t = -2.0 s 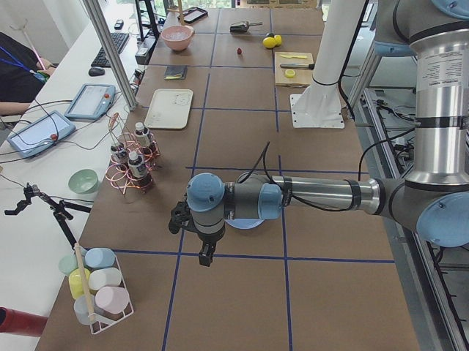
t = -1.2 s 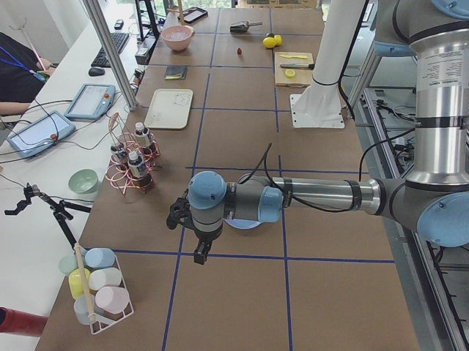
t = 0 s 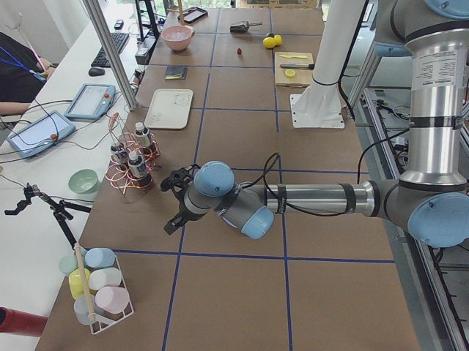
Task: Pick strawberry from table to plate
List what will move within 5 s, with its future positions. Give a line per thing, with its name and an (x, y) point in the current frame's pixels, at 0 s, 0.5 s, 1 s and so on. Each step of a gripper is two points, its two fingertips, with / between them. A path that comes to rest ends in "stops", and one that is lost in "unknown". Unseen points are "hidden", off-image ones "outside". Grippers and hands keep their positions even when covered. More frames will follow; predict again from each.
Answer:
blue plate: (244, 207) (244, 207) (244, 207) (244, 207) (244, 207) (245, 193) (247, 177) (243, 148) (239, 117) (238, 105) (240, 107)
robot's left gripper: (173, 227)/(194, 211) (194, 226)/(212, 210) (213, 236)/(223, 220) (225, 236)/(230, 223) (232, 236)/(238, 224) (236, 229)/(238, 225) (236, 201)/(236, 200) (234, 157)/(234, 156) (230, 123)/(230, 123) (233, 120)/(234, 119) (234, 122)/(234, 121)

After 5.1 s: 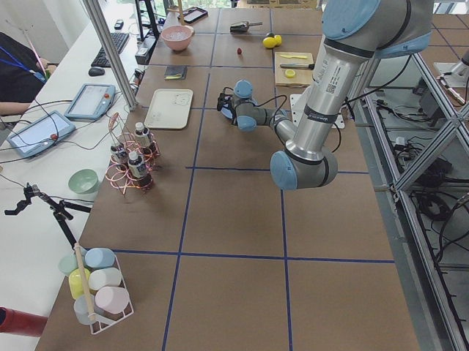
robot's left gripper: (235, 122)/(235, 121) (236, 122)/(236, 120) (229, 126)/(233, 115) (196, 138)/(207, 126) (167, 201)/(184, 187) (196, 262)/(209, 238) (205, 258)/(217, 233) (202, 253)/(215, 228) stops
robot's right gripper: (236, 7)/(232, 2) (235, 7)/(232, 2) (233, 6)/(229, 1) (228, 7)/(224, 2) (229, 14)/(225, 10) (232, 21)/(229, 17) (235, 27)/(231, 22) (239, 44)/(236, 37) (239, 52)/(236, 45) (238, 54)/(235, 48) (238, 54)/(236, 49)

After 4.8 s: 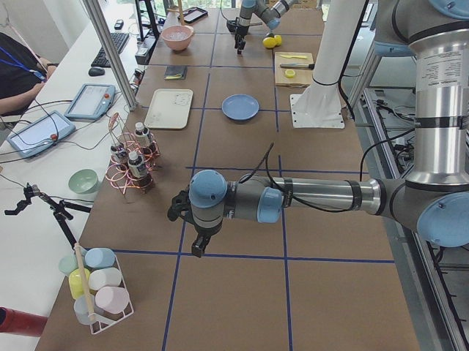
red strawberry: (240, 51) (239, 52) (239, 53) (234, 70) (234, 94) (237, 102) (239, 108) stops
robot's right gripper: (238, 54)/(236, 49) (239, 54)/(237, 50) (238, 56)/(237, 54) (232, 72)/(232, 69) (232, 97)/(232, 93) (234, 110)/(234, 107) (236, 111)/(236, 107) (236, 111)/(236, 107) (236, 111)/(236, 107) (236, 110)/(236, 105) (231, 100)/(232, 90)

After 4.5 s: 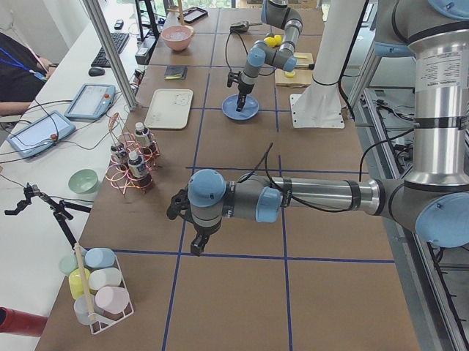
robot's left gripper: (201, 249)/(214, 225) (201, 250)/(214, 225) (204, 256)/(216, 231) (207, 262)/(218, 237) (207, 261)/(217, 235) (207, 261)/(217, 235) (211, 263)/(221, 237) stops
robot's right gripper: (236, 110)/(236, 105) (231, 101)/(232, 91) (213, 66)/(212, 57) (209, 27)/(206, 18) (225, 4)/outside outside (238, 0)/outside (236, 3)/outside stops

